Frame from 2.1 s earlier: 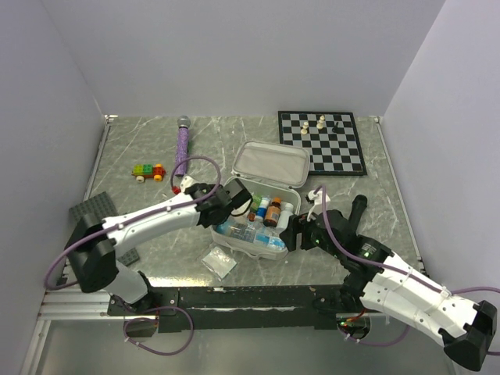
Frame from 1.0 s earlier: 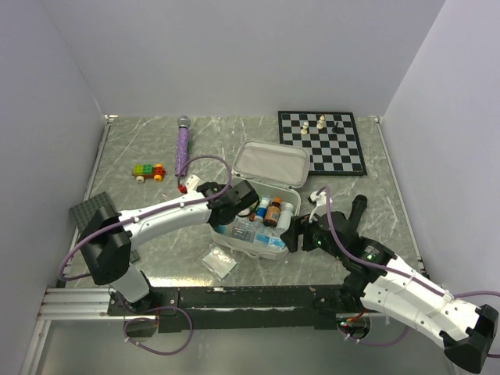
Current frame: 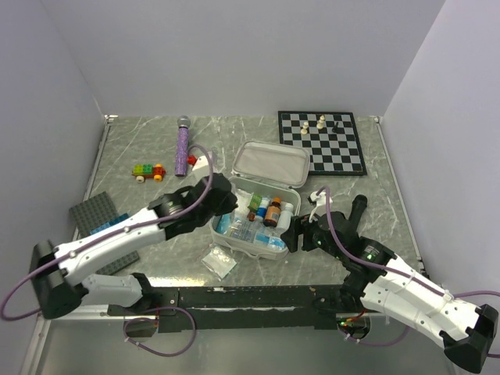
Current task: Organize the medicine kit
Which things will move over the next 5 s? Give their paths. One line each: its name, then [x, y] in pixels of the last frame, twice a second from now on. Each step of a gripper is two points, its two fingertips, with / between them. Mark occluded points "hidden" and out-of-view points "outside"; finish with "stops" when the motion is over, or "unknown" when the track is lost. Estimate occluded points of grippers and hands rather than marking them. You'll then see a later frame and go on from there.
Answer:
beige packet in clear plastic: [242, 207] [263, 224] [255, 226] [247, 227] [240, 226] [235, 225] [234, 225] [234, 225] [234, 224] [235, 217] [233, 213]
robot's left gripper: [236, 198]/[236, 198] [260, 216]/[260, 216] [250, 228]/[250, 228] [238, 221]/[238, 221] [224, 224]/[224, 224] [217, 208]/[235, 208] [203, 216]/[217, 212] [203, 225]/[217, 221] [213, 233]/[219, 231] [211, 212]/[214, 211] [200, 186]/[201, 185]
robot's right gripper: [281, 235]/[301, 229] [281, 235]/[301, 229] [281, 236]/[301, 229] [281, 236]/[301, 230] [281, 237]/[301, 230] [281, 237]/[301, 231] [292, 202]/[316, 206] [286, 199]/[307, 206] [280, 216]/[300, 221] [274, 221]/[294, 224] [265, 228]/[285, 230]

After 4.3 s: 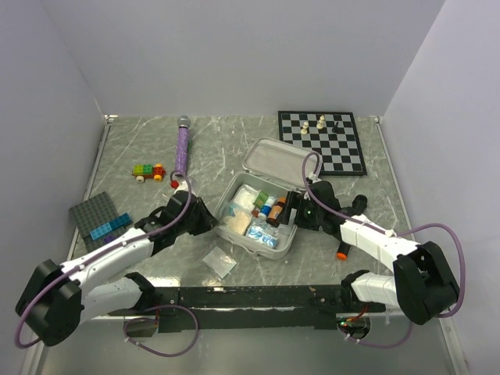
beige packet in clear plastic: [237, 220] [234, 215] [231, 210] [228, 206] stops
robot's left gripper: [215, 223]/[218, 222] [204, 197]/[206, 197] [183, 185]/[196, 179] [166, 218]/[181, 208] [166, 210]/[177, 201] [167, 209]/[177, 201] [166, 206]/[174, 200] [164, 206]/[171, 201] [165, 207]/[172, 202] [168, 205]/[173, 202] [170, 204]/[172, 203]
robot's right gripper: [276, 219]/[296, 223] [268, 225]/[287, 228] [270, 227]/[292, 227] [277, 230]/[298, 227] [277, 237]/[298, 234] stops

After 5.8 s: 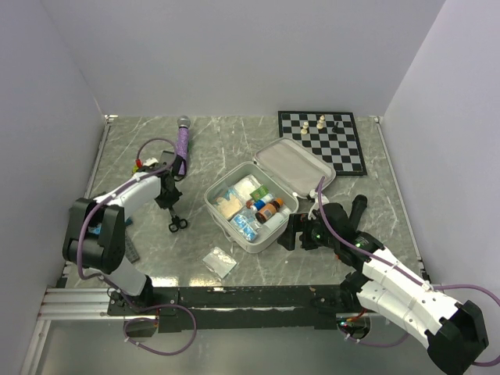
white zippered medicine case: [268, 194] [268, 194] [268, 194] [268, 194] [268, 194] [268, 194] [268, 193] [267, 186] [263, 173] [257, 172] [254, 174]
small black-handled scissors: [175, 218] [179, 208] [215, 187] [243, 200] [250, 208] [248, 210] [249, 210] [249, 209] [248, 207] stops
robot's left gripper: [168, 206]/[170, 204] [172, 194]/[173, 193] [210, 168]/[212, 167] [243, 187]/[245, 186] [242, 195]/[251, 187] [226, 195]/[237, 189] [215, 213]/[229, 208] [212, 221]/[225, 216] [207, 222]/[220, 218] [200, 219]/[212, 214] [200, 238]/[214, 235]
robot's right gripper: [278, 240]/[299, 238] [278, 240]/[299, 238] [279, 237]/[300, 235] [281, 239]/[303, 236] [283, 239]/[304, 236] [288, 221]/[310, 224] [288, 201]/[306, 213] [286, 178]/[303, 189] [282, 174]/[302, 176] [278, 158]/[299, 157] [275, 151]/[295, 148]

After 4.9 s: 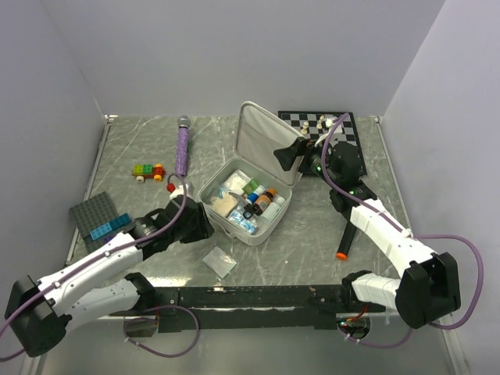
small clear zip bag: [219, 262] [220, 262] [225, 262] [227, 262] [227, 262] [227, 262] [229, 262] [226, 256] [225, 227] [222, 181] [225, 148]
robot's left gripper: [199, 233]/[213, 230] [200, 261]/[220, 259] [192, 259]/[211, 252] [210, 258]/[211, 258] [196, 252]/[213, 248] [201, 257]/[220, 257] [216, 257]/[216, 257] [214, 253]/[214, 253] [214, 231]/[214, 231] [215, 168]/[215, 168] [219, 123]/[219, 123]
robot's right gripper: [275, 151]/[295, 148] [274, 152]/[295, 149] [273, 155]/[293, 153] [273, 155]/[293, 153] [273, 155]/[293, 153] [273, 156]/[293, 153] [273, 156]/[293, 153] [273, 157]/[293, 154] [273, 159]/[293, 157] stops

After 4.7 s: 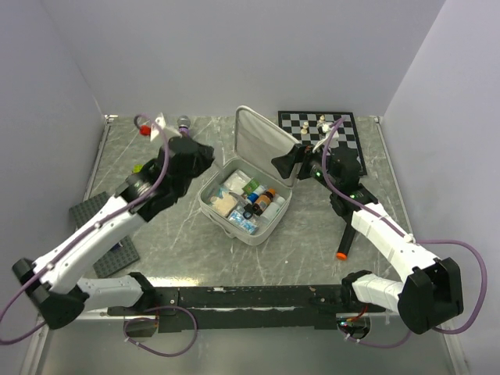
white zippered medicine case: [252, 177] [251, 179] [249, 182] [248, 185] [248, 186] [248, 186] [244, 200] [244, 200] [244, 201] [233, 199] [238, 195]
small clear zip bag: [220, 155] [231, 141] [241, 136] [245, 146] hidden hidden hidden hidden hidden hidden hidden
robot's left gripper: [211, 148]/[211, 148] [226, 114]/[226, 114] [238, 119]/[238, 119] [241, 133]/[241, 133] [247, 130]/[250, 124] [217, 137]/[233, 121] [163, 171]/[177, 155] [191, 216]/[211, 203] [204, 220]/[224, 207] [201, 192]/[221, 182] [180, 154]/[201, 142]
robot's right gripper: [272, 160]/[292, 156] [270, 165]/[290, 161] [269, 167]/[288, 162] [268, 167]/[286, 163] [268, 169]/[286, 164] [267, 168]/[286, 163] [246, 203]/[262, 186] [259, 174]/[280, 175] [262, 185]/[282, 186] [248, 218]/[268, 215] [263, 204]/[286, 204]

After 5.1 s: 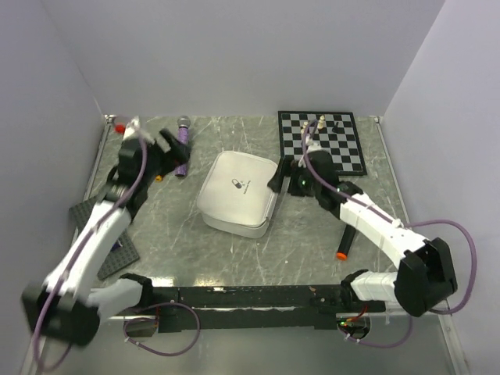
white zippered medicine case: [239, 194] [239, 194] [239, 197] [241, 194] [243, 189] [243, 188] [242, 188] [238, 187] [234, 186] stops
robot's left gripper: [168, 160]/[190, 148] [201, 230]/[219, 224] [210, 242]/[229, 237] [193, 225]/[210, 215] [181, 187]/[200, 175] [179, 176]/[200, 165] [190, 196]/[208, 186] [182, 199]/[199, 188] [191, 171]/[208, 162] [204, 180]/[221, 171] [203, 180]/[219, 172]
robot's right gripper: [269, 184]/[291, 187] [257, 144]/[278, 147] [256, 169]/[274, 172] [262, 197]/[282, 197] [251, 223]/[273, 219] [267, 204]/[288, 206] [254, 199]/[272, 201] [246, 206]/[266, 205] [243, 231]/[264, 224] [231, 223]/[255, 218] [242, 222]/[251, 221]

